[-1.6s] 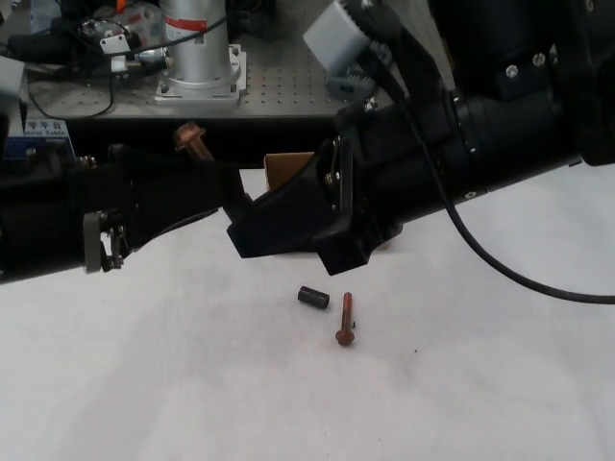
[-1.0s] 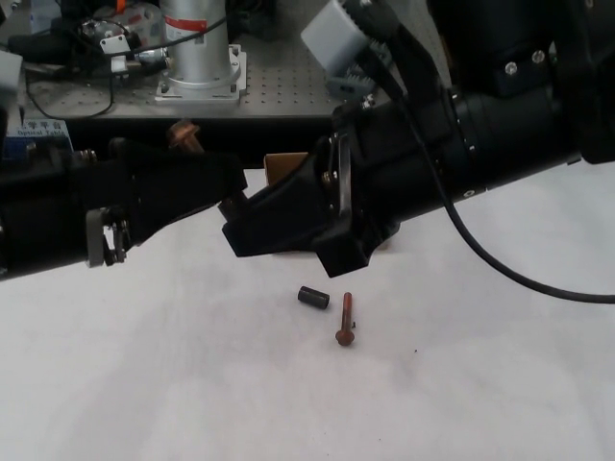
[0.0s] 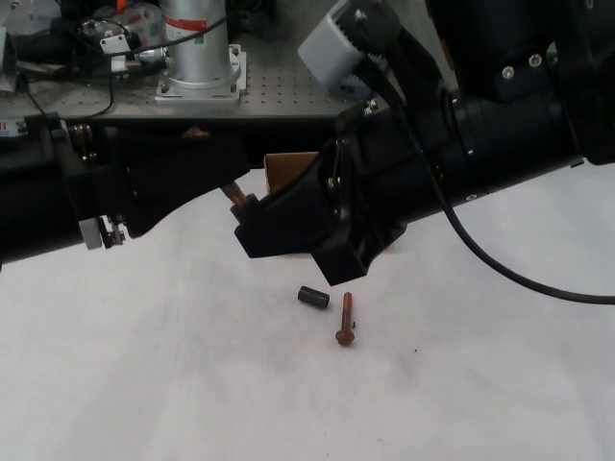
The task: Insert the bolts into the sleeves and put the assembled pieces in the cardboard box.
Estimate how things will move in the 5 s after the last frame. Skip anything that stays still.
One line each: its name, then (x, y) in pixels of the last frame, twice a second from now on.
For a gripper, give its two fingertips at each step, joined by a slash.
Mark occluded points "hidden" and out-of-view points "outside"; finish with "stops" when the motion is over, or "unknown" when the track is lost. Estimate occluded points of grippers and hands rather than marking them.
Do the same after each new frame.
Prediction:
copper-colored bolt: (225, 180) (225, 184) (225, 189) (225, 192) (257, 246) (283, 216) (303, 170) (312, 168) (321, 197) (319, 211) (318, 214)
black sleeve: (256, 220) (253, 223) (251, 226) (250, 228) (246, 230) (273, 204) (296, 159) (308, 158) (317, 189) (321, 207) (321, 210)
bolt with black sleeve: hidden hidden hidden hidden hidden hidden hidden (305, 206) (305, 206) (294, 206) (290, 206)
robot's left gripper: (212, 155)/(227, 158) (213, 150)/(220, 152) (218, 159)/(224, 161) (222, 165)/(227, 169) (223, 169)/(232, 176) (182, 153)/(192, 155) (44, 194)/(54, 194) outside outside stops
robot's right gripper: (244, 231)/(251, 222) (244, 232)/(251, 223) (237, 237)/(243, 227) (234, 240)/(240, 230) (232, 236)/(238, 226) (253, 219)/(260, 209) (307, 177)/(314, 172) (301, 147)/(309, 146) (315, 192)/(323, 191) (313, 192)/(330, 190) (358, 183)/(374, 178)

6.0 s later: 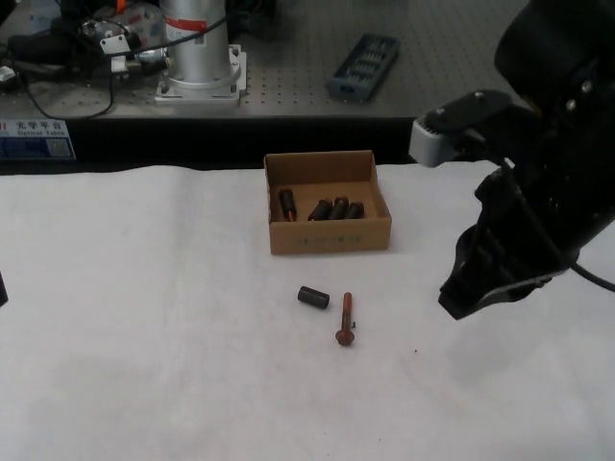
copper-colored bolt: (346, 320) (346, 320) (346, 320) (346, 320) (346, 320) (346, 320) (346, 320) (348, 320) hidden hidden (371, 247)
robot's right gripper: (451, 306)/(465, 295) (401, 232)/(404, 213) (363, 266)/(352, 252) (343, 300)/(330, 289) (345, 305)/(327, 292) (350, 311)/(332, 298) (352, 331)/(334, 319) (351, 333)/(336, 324) (351, 331)/(346, 328) (336, 308)/(333, 304) (351, 235)/(352, 229)

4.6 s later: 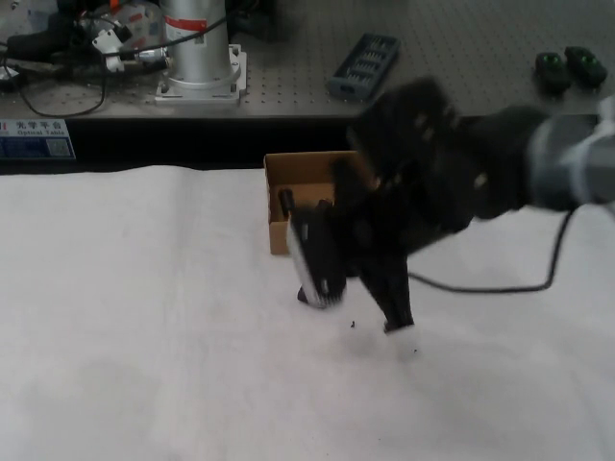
copper-colored bolt: hidden (371, 247) (435, 313) (519, 282) (572, 299) (577, 313) (580, 308) (580, 306) (578, 302) (559, 292) (436, 184)
black sleeve: (313, 298) (313, 298) (313, 298) (313, 298) (314, 296) (315, 293) (316, 295) (319, 303) (315, 303) (271, 279) (246, 335)
robot's left gripper: outside (4, 313)/(29, 326) (213, 269)/(227, 286) (307, 250)/(315, 282) (321, 268)/(324, 300) (333, 251)/(335, 280) (324, 279)/(326, 307) (327, 287)/(328, 309) (328, 287)/(331, 300) (282, 271)/(289, 283) (250, 308)/(261, 320)
robot's right gripper: (329, 286)/(327, 281) (364, 247)/(365, 241) (421, 318)/(421, 312) (500, 261)/(502, 256) (570, 310)/(572, 304) (571, 321)/(573, 316) (579, 310)/(581, 305) (578, 308)/(581, 303) (576, 304)/(579, 298) (567, 299)/(570, 295) (455, 205)/(459, 204)

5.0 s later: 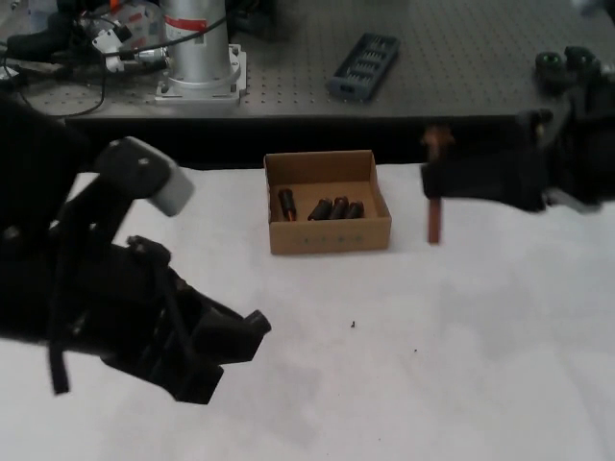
copper-colored bolt: (436, 184) (272, 150) (266, 142) (300, 116) (297, 120) (294, 116) (288, 106) (285, 104) stops
black sleeve: (246, 335) (251, 280) (250, 237) (252, 208) (252, 208) (254, 207) (259, 203) (256, 198) (248, 204) (242, 209) (245, 198)
robot's left gripper: (250, 308)/(261, 320) (241, 283)/(254, 293) (242, 244)/(256, 252) (245, 203)/(259, 209) (245, 202)/(259, 208) (245, 199)/(259, 205) (251, 202)/(265, 209) (251, 187)/(264, 194) (236, 160)/(251, 166) (232, 198)/(247, 205) (244, 185)/(259, 192)
robot's right gripper: (455, 205)/(459, 204) (269, 134)/(273, 137) (258, 126)/(262, 129) (304, 97)/(308, 100) (297, 104)/(300, 106) (295, 105)/(298, 108) (284, 94)/(287, 97) (282, 89)/(286, 92) (279, 90)/(282, 94) (283, 88)/(287, 92) (284, 88)/(287, 91)

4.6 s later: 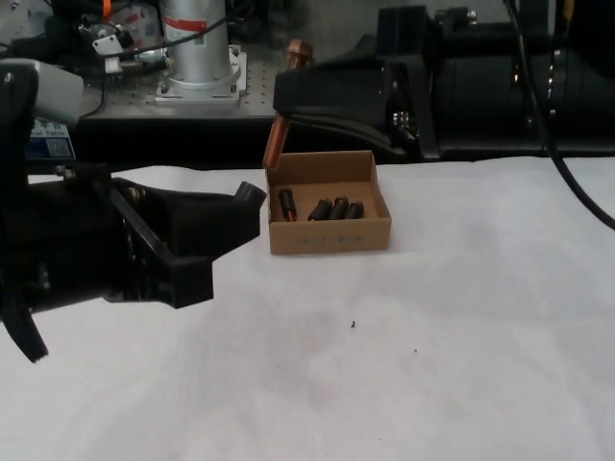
copper-colored bolt: (284, 104) (287, 100) (290, 95) (292, 89) (290, 92) (284, 94) (279, 96) (269, 103) (249, 123) (231, 141) (242, 138)
black sleeve: (242, 209) (246, 193) (249, 179) (253, 172) (258, 172) (256, 161) (255, 150) (252, 139) (244, 128) (238, 118) (251, 117)
robot's left gripper: (232, 201)/(247, 208) (247, 185)/(261, 192) (239, 169)/(253, 176) (240, 161)/(255, 167) (242, 161)/(257, 168) (239, 159)/(254, 165) (243, 156)/(258, 163) (234, 128)/(249, 134) (235, 125)/(251, 131) (223, 114)/(239, 119) (223, 101)/(241, 109)
robot's right gripper: (283, 88)/(287, 92) (284, 88)/(287, 91) (288, 79)/(291, 82) (288, 79)/(291, 82) (287, 79)/(291, 83) (286, 80)/(289, 84) (281, 86)/(284, 89) (279, 86)/(282, 89) (269, 95)/(272, 98) (249, 115)/(271, 134) (273, 143)/(294, 158)

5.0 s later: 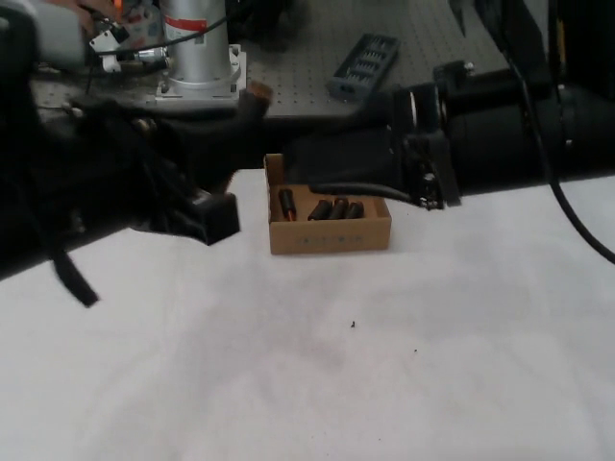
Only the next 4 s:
copper-colored bolt: (238, 137) (299, 147) (311, 181) (319, 202) (295, 211) stops
black sleeve: (247, 116) (306, 135) (318, 172) (326, 194) (296, 206) stops
robot's left gripper: (220, 95)/(237, 103) (294, 127)/(307, 133) (328, 145)/(338, 149) (329, 187)/(339, 189) (325, 175)/(345, 181) (297, 131)/(298, 131) (217, 175)/(217, 175) (148, 420)/(149, 420) outside
robot's right gripper: (267, 141)/(288, 157) (419, 205)/(430, 209) (479, 201)/(480, 202) (479, 201)/(480, 202) (479, 202)/(480, 202) (526, 259)/(528, 259) outside outside outside

